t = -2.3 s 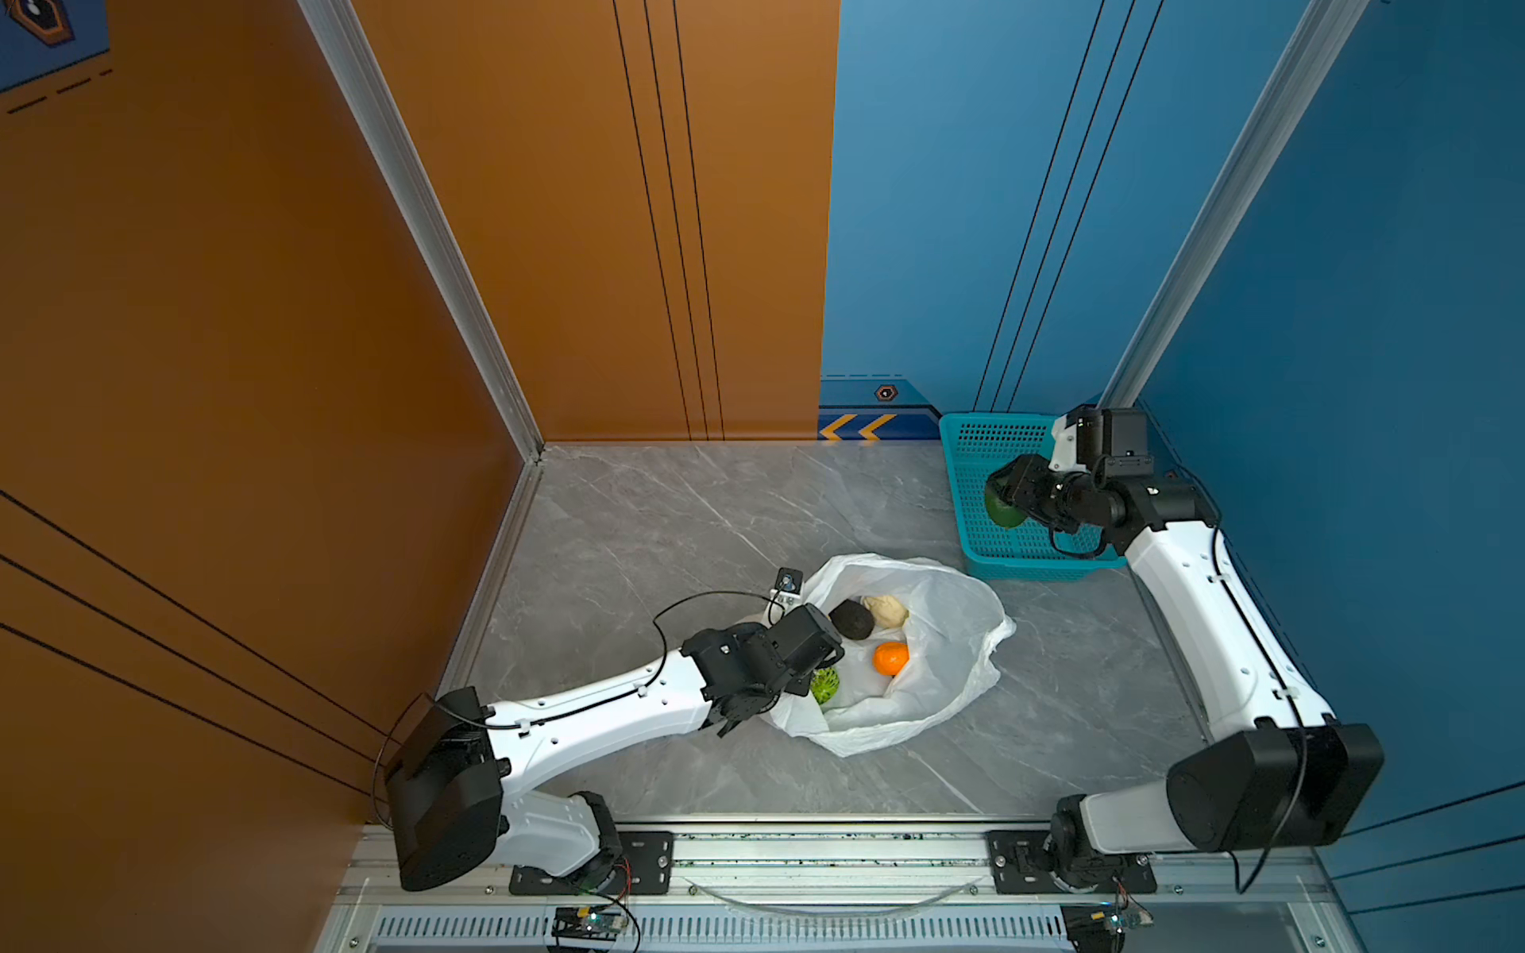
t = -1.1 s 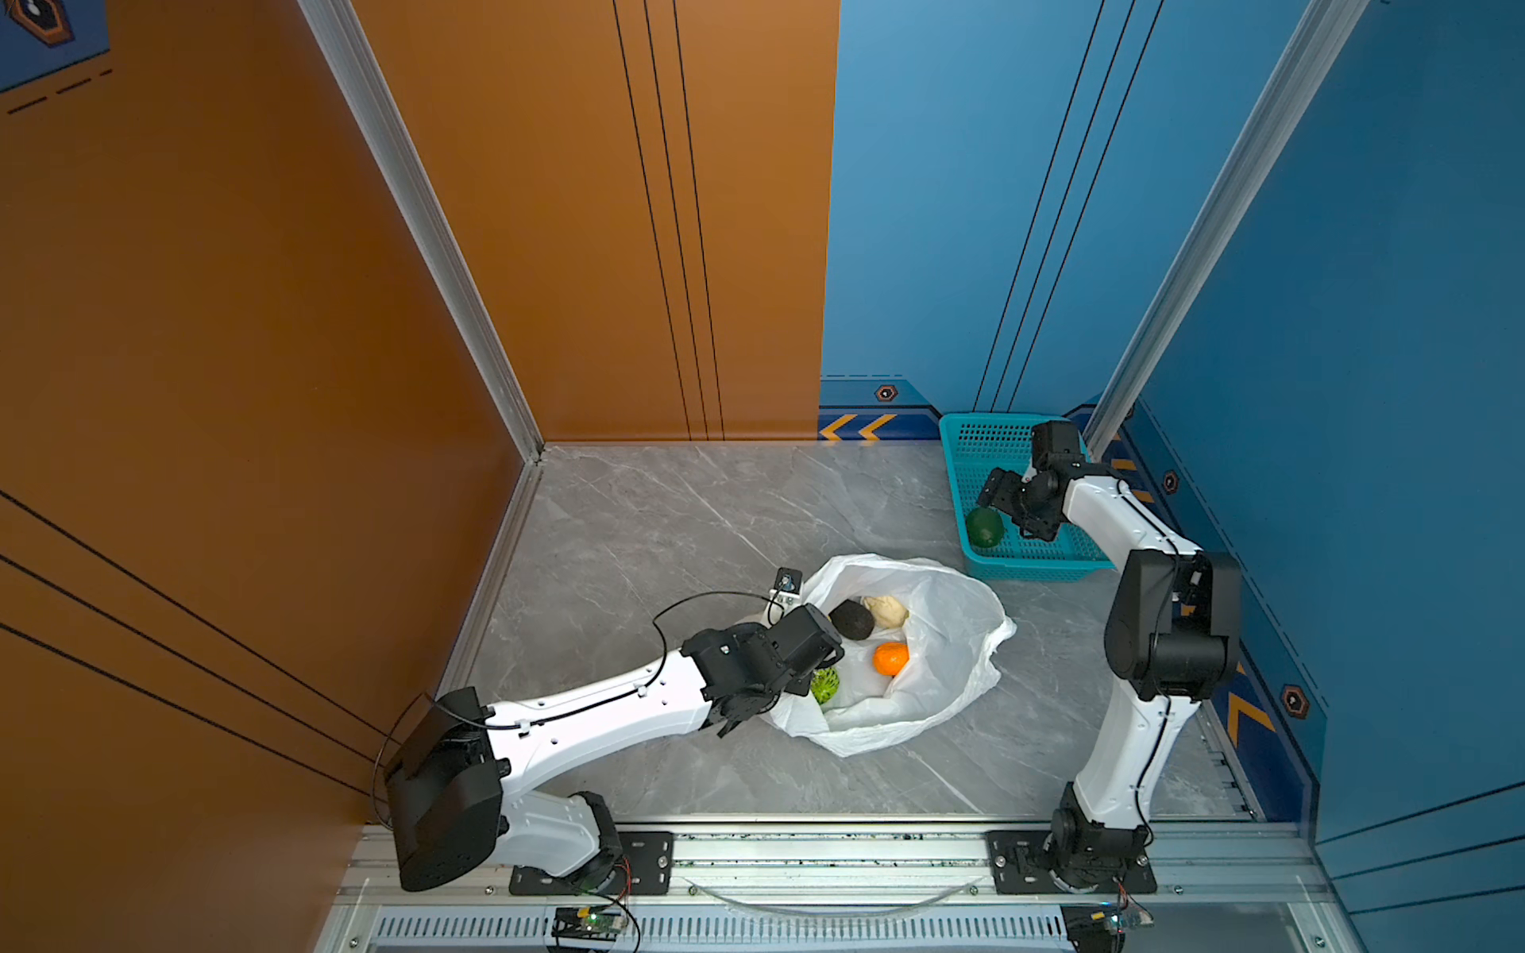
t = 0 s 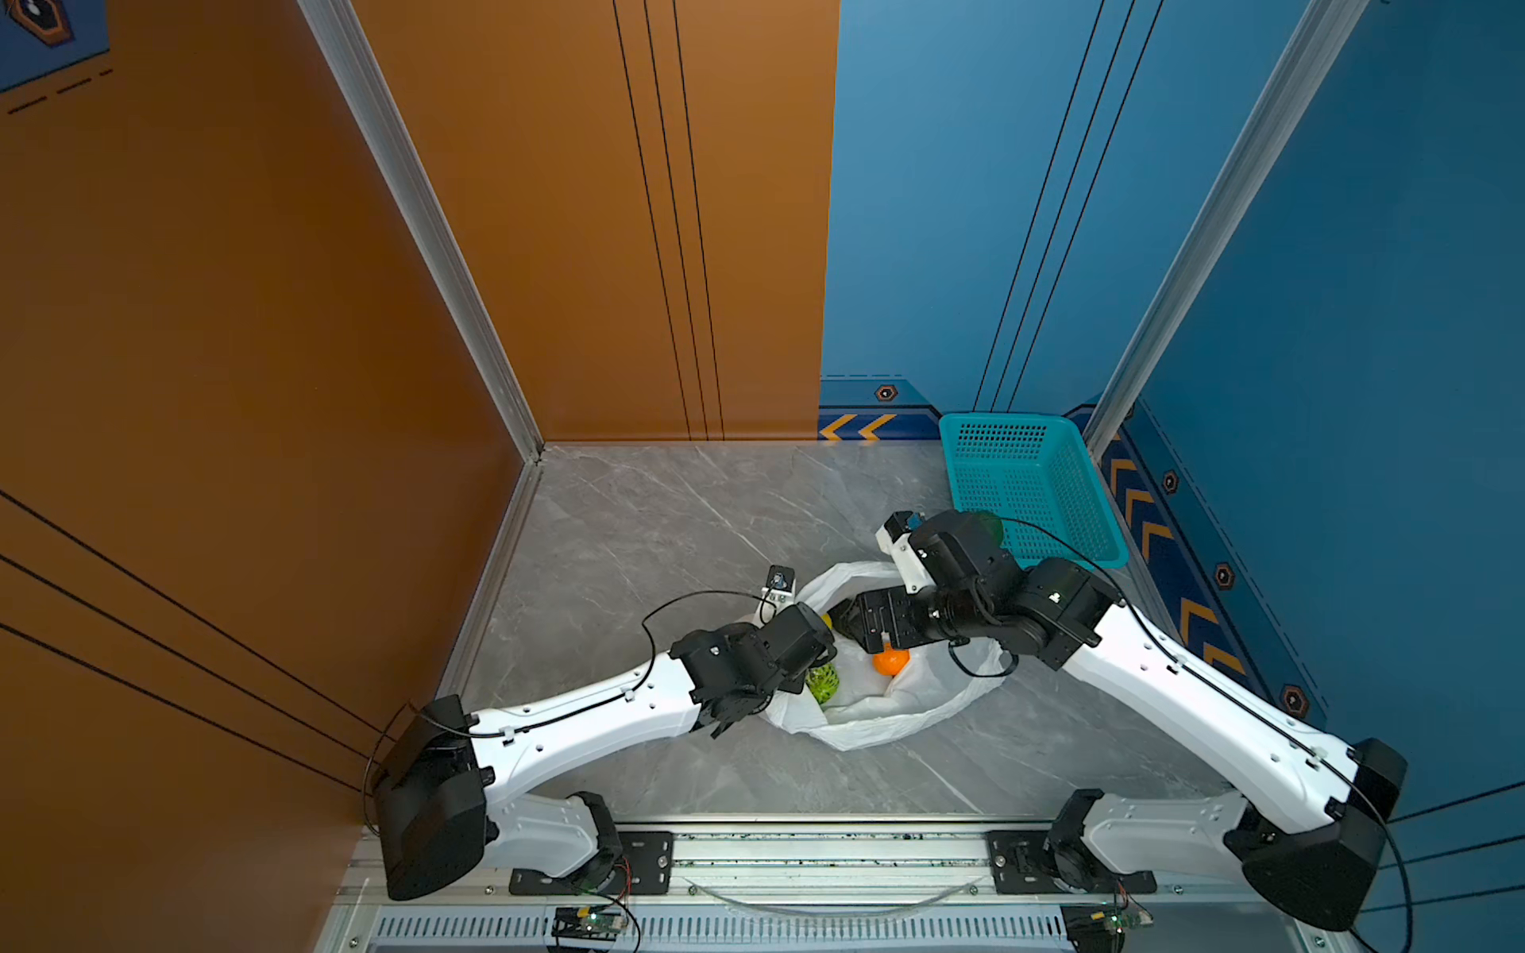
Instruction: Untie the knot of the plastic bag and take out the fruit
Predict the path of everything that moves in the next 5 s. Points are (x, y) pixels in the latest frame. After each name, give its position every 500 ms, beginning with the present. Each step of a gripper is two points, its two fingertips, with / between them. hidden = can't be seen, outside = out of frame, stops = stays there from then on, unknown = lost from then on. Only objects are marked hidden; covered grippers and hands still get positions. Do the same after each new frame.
bumpy light green fruit: (820, 684) (818, 684) (815, 682) (819, 666) (827, 648) (851, 636) (918, 533) (991, 507) (1021, 513) (1030, 524) (1027, 534)
robot's right gripper: (844, 622)/(900, 611) (828, 662)/(877, 652) (800, 675)/(845, 664) (798, 682)/(832, 675) (815, 666)/(850, 661) (838, 656)/(873, 651) (886, 539)/(919, 545) (985, 492)/(1015, 509) (1019, 503)/(1048, 521) (1019, 504)/(1059, 528) (996, 481)/(1038, 504)

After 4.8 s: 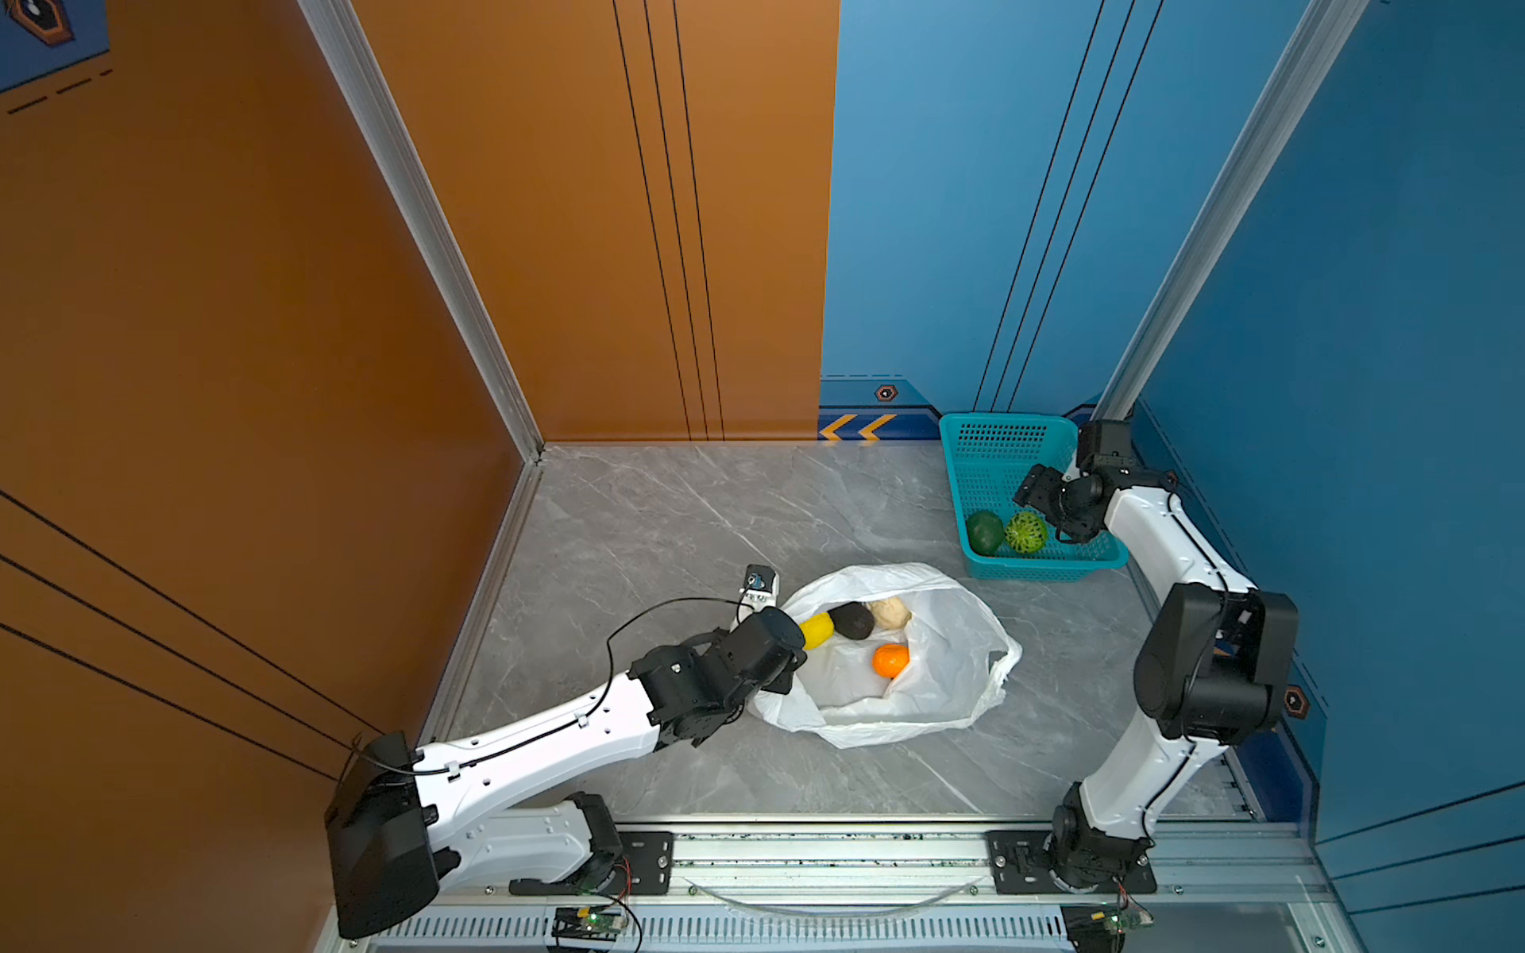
orange: (891, 660) (891, 660) hidden hidden hidden hidden hidden hidden hidden hidden (854, 669)
robot's right gripper: (1018, 494)/(1059, 519) (920, 521)/(967, 527) (851, 661)/(899, 640) (846, 711)/(884, 679) (833, 700)/(873, 672) (850, 669)/(899, 651) (851, 667)/(902, 654) (844, 674)/(890, 661) (844, 670)/(878, 660) (838, 671)/(873, 660) (837, 710)/(871, 692)

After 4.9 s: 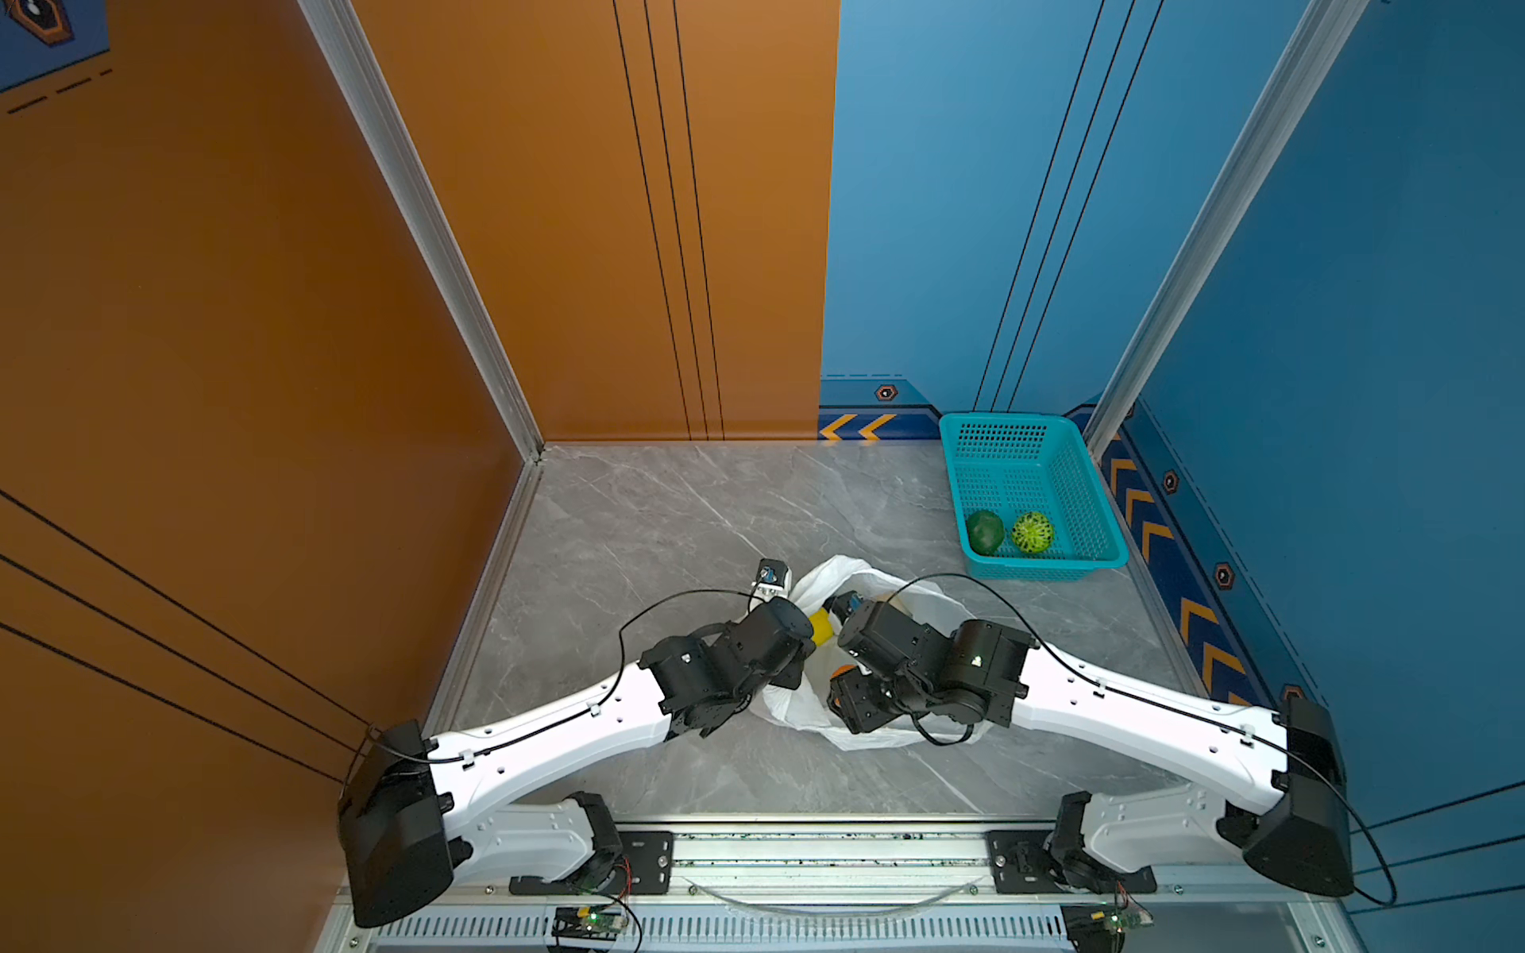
orange: (848, 681) (877, 617) (1000, 524) (1021, 506) (1010, 500) hidden hidden hidden (1037, 488) stops
robot's right gripper: (832, 704)/(866, 687) (858, 637)/(893, 625) (991, 518)/(1026, 529) (1001, 499)/(1030, 513) (990, 491)/(1029, 509) (981, 474)/(1032, 494) (932, 509)/(996, 513) (860, 602)/(926, 583) (844, 691)/(905, 665) (825, 699)/(883, 676) (816, 666)/(872, 661)

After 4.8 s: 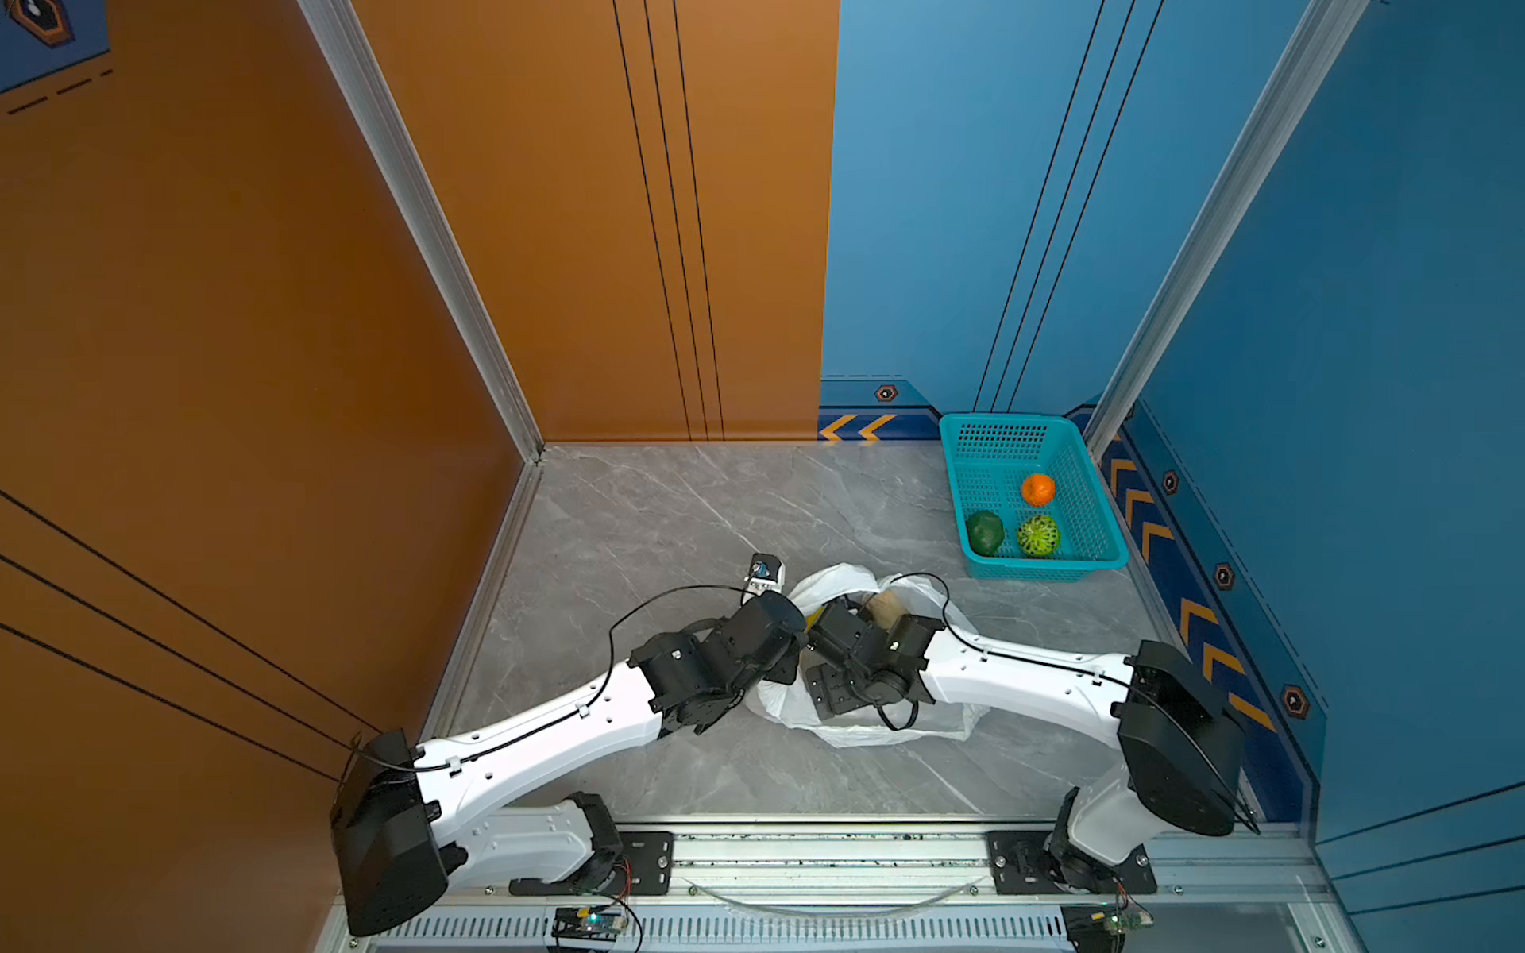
yellow lemon-like fruit: (817, 624) hidden hidden hidden hidden hidden (832, 650) (853, 628) (942, 558) (1006, 510) (1016, 506)
robot's right gripper: (820, 693)/(875, 675) (817, 631)/(870, 640) (807, 646)/(852, 661) (800, 623)/(837, 645) (798, 610)/(827, 630) (812, 612)/(834, 626) (828, 646)/(855, 654) (835, 658)/(865, 659) (933, 555)/(962, 566) (1008, 508)/(1034, 525) (1003, 503)/(1032, 522)

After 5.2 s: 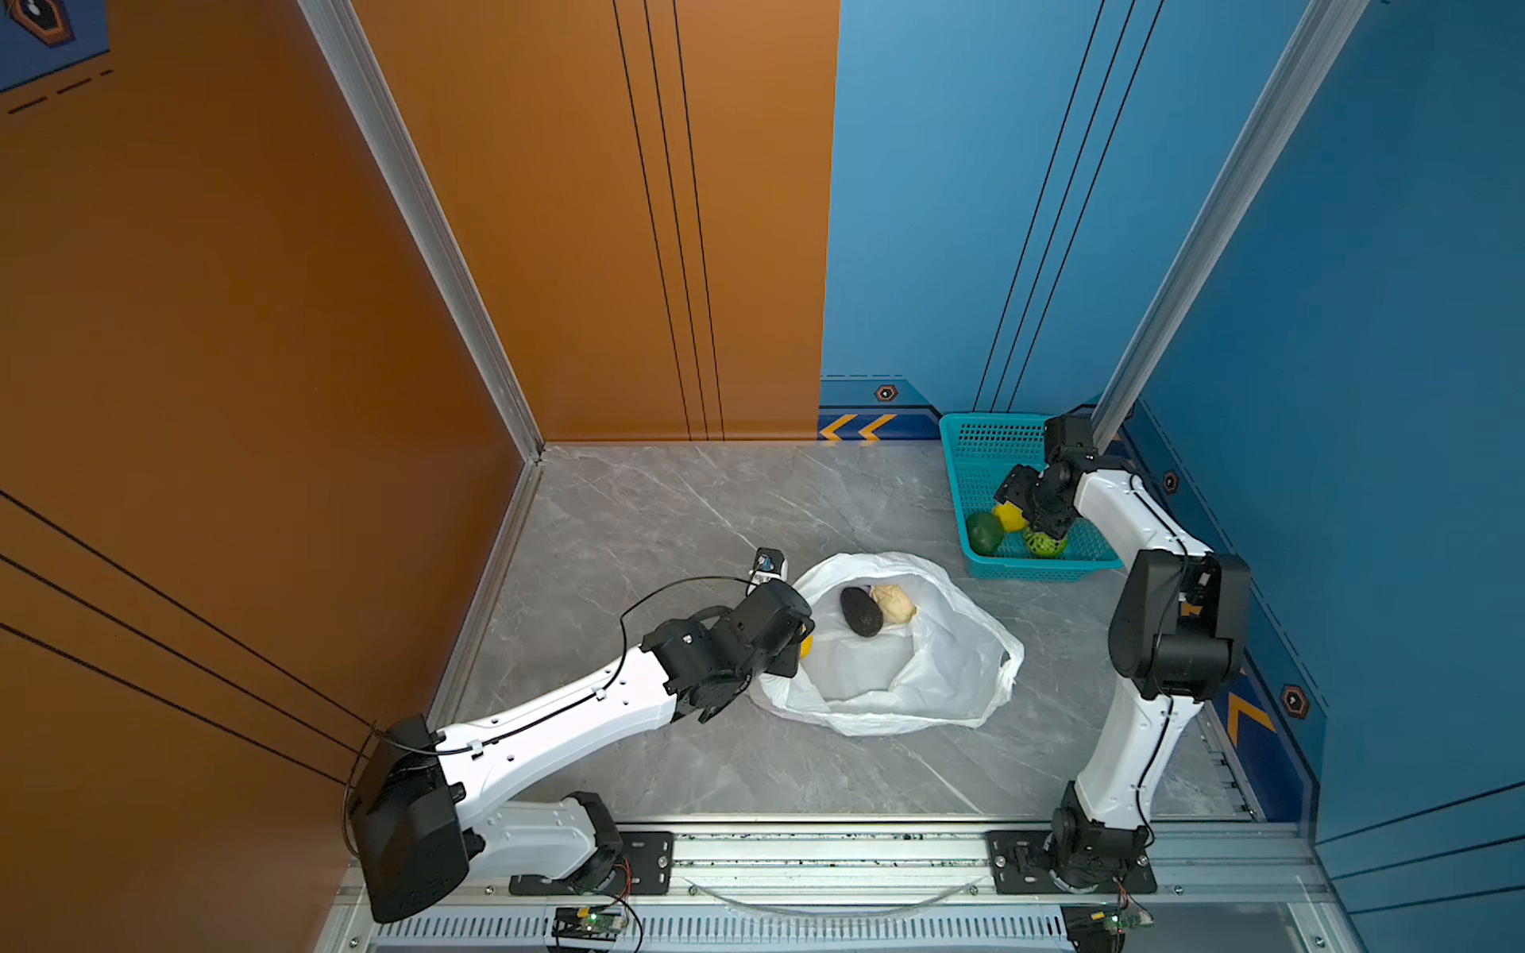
yellow lemon-like fruit: (1013, 515) (1034, 500) hidden (1041, 496) stops
robot's right gripper: (1002, 497)/(1039, 522) (998, 475)/(1041, 501) (925, 517)/(977, 528) (860, 647)/(912, 629) (845, 705)/(892, 678) (840, 660)/(887, 641) (828, 628)/(875, 614) (826, 617)/(874, 606) (821, 607)/(864, 599) (829, 600)/(856, 596) (822, 618)/(850, 611)

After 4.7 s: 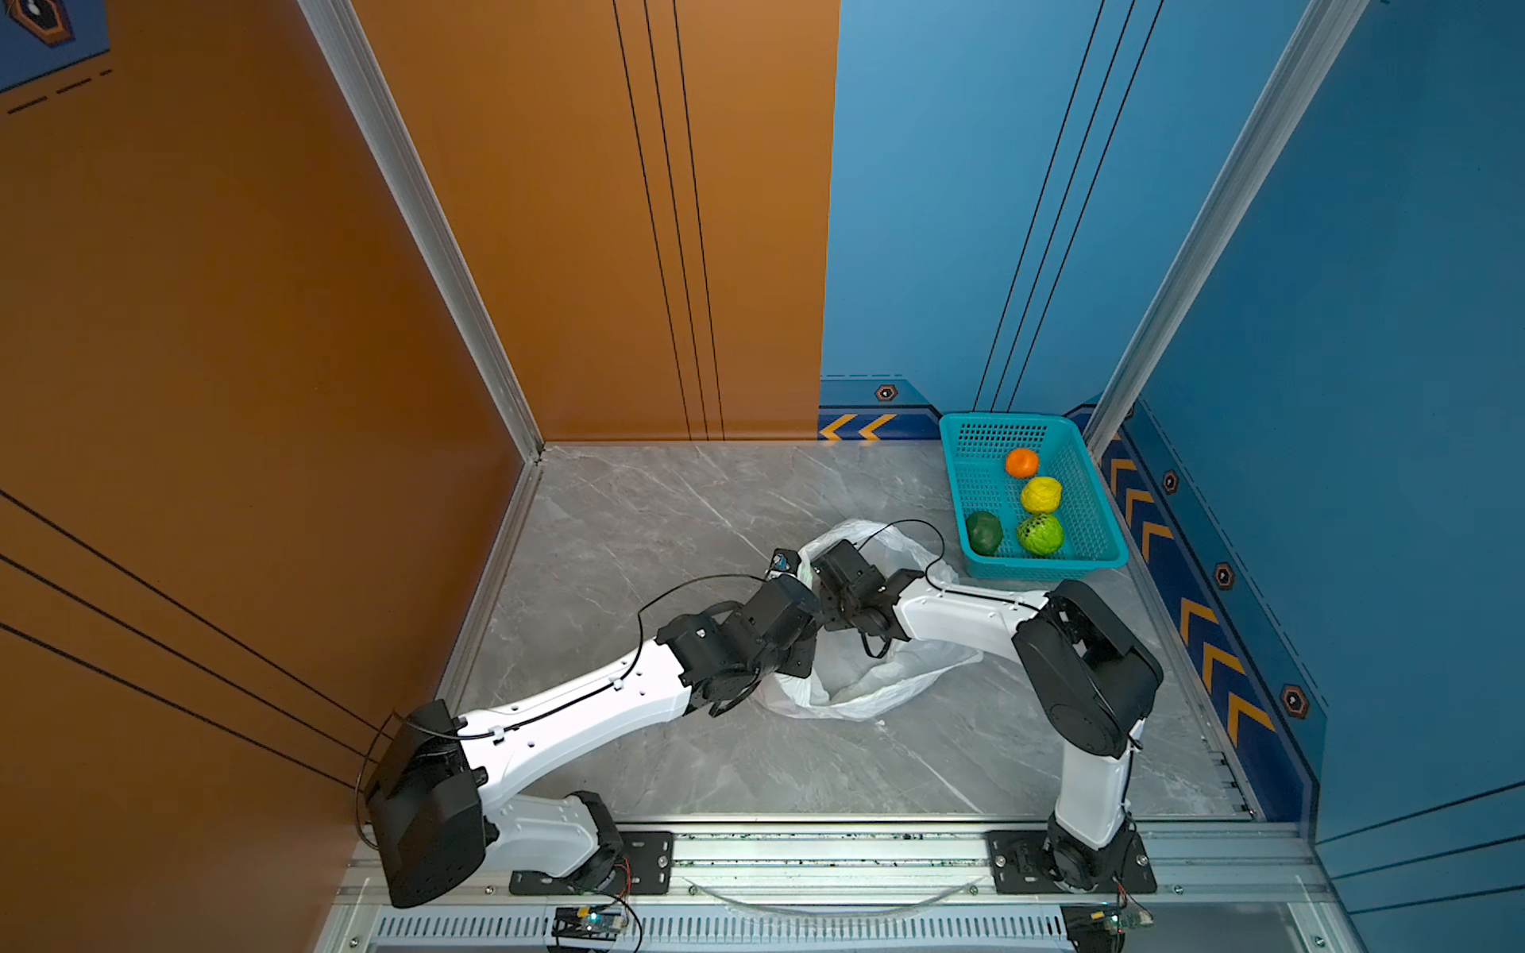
white plastic bag: (872, 624) (879, 623) (885, 622) (888, 623) (892, 630) (893, 644) (893, 655) stops
black avocado: hidden hidden (875, 610) (966, 537) (1035, 490) (1025, 513) (1017, 530) hidden (1013, 524) stops
beige fruit: hidden hidden (866, 581) (872, 582) (876, 589) (879, 602) (882, 612) (880, 612) (879, 612) hidden hidden
robot's left gripper: (799, 632)/(799, 632) (799, 632)/(799, 632) (799, 631)/(799, 632) (804, 635)/(805, 635) (814, 645)/(815, 645) (808, 662)/(808, 663) (799, 669)/(799, 669) (795, 665)/(796, 665) stops
robot's right gripper: (829, 603)/(856, 599) (829, 633)/(858, 625) (867, 640)/(899, 632) (971, 530)/(1005, 534) (1022, 488)/(1052, 499) (1001, 509)/(1027, 520) (1001, 501)/(1043, 519) (968, 496)/(1018, 509) (879, 618)/(933, 610) (843, 698)/(898, 680) (825, 707)/(877, 693)

